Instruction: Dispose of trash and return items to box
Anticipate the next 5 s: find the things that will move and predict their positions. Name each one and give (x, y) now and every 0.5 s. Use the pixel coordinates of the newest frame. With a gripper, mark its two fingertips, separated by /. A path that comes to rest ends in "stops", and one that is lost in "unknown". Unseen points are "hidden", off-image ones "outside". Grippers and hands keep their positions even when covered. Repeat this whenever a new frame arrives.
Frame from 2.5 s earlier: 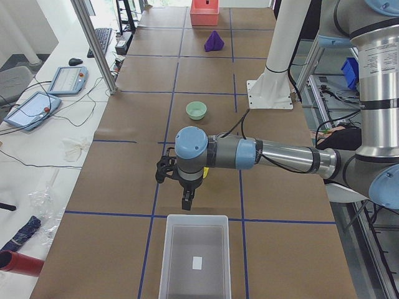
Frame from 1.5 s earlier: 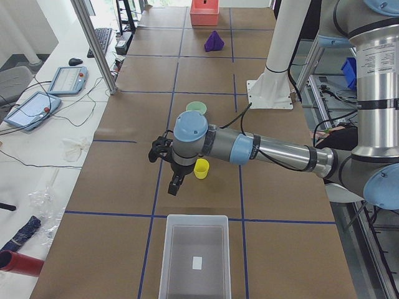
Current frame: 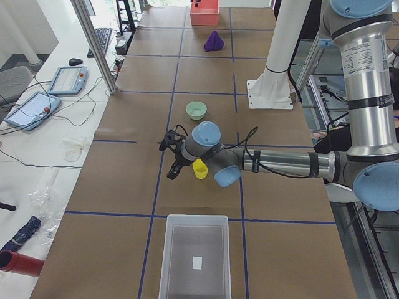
yellow cup: (201, 168) (201, 168) (201, 168) (202, 168) (203, 169) (201, 183) (202, 215) (203, 240) (206, 234) stops
robot's left gripper: (170, 176)/(179, 160) (189, 177)/(191, 165) (196, 177)/(198, 167) (199, 172)/(199, 171) (200, 169)/(200, 168) (192, 185)/(193, 184) (193, 225)/(193, 225) (197, 247)/(197, 246) (201, 240)/(202, 240) (205, 237)/(206, 237) (205, 236)/(207, 233)

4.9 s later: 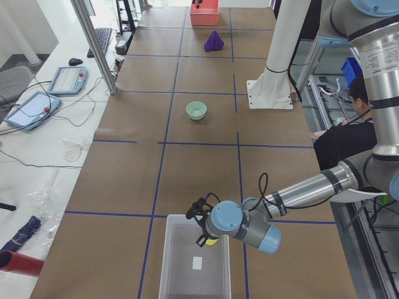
purple cloth: (214, 42) (214, 42) (214, 42) (214, 42) (214, 42) (214, 42) (209, 32) (200, 15) (199, 8) (204, 10) (205, 11)
robot's left gripper: (205, 236)/(207, 234) (198, 234)/(204, 227) (182, 220)/(195, 207) (169, 205)/(185, 189) (165, 200)/(181, 185) (163, 198)/(180, 184) (162, 197)/(179, 183) (162, 197)/(179, 182) (160, 193)/(177, 179) (154, 181)/(169, 166) (157, 147)/(167, 131)
robot's right gripper: (198, 10)/(194, 6) (198, 10)/(194, 6) (196, 12)/(192, 8) (201, 24)/(198, 20) (211, 37)/(207, 31) (216, 41)/(212, 36) (211, 36)/(211, 35) (200, 13)/(200, 13) outside outside outside

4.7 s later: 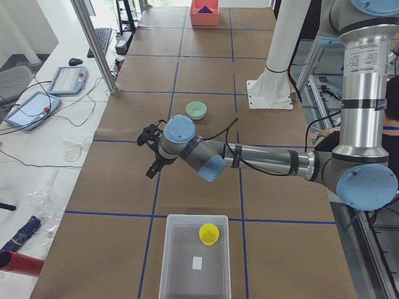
light green bowl: (196, 110) hidden hidden (196, 110) (191, 105) (187, 99) (180, 98) (166, 117) (175, 179) (185, 240) (193, 264)
robot's left gripper: (152, 173)/(166, 157) (161, 135)/(169, 119) (182, 120)/(183, 106) (196, 121)/(194, 110) (200, 122)/(199, 116) (197, 112)/(197, 111) (178, 103)/(178, 102) (155, 120)/(156, 120) (134, 187)/(135, 186) (158, 263)/(159, 262) (196, 279)/(197, 278)
robot's right gripper: outside outside (197, 2)/outside stops

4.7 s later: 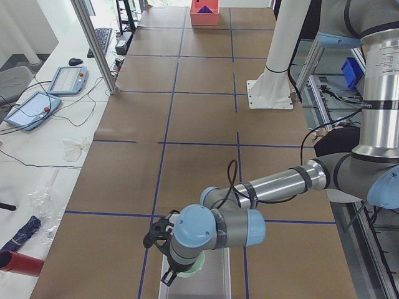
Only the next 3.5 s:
light green bowl: (188, 260) (195, 267) (203, 273) stops
robot's left gripper: (174, 271)/(174, 270) (200, 281)/(201, 280) (199, 281)/(202, 275) (178, 269)/(192, 246) (169, 224)/(179, 203) (182, 213)/(189, 192) (191, 218)/(195, 195) (192, 221)/(196, 199)

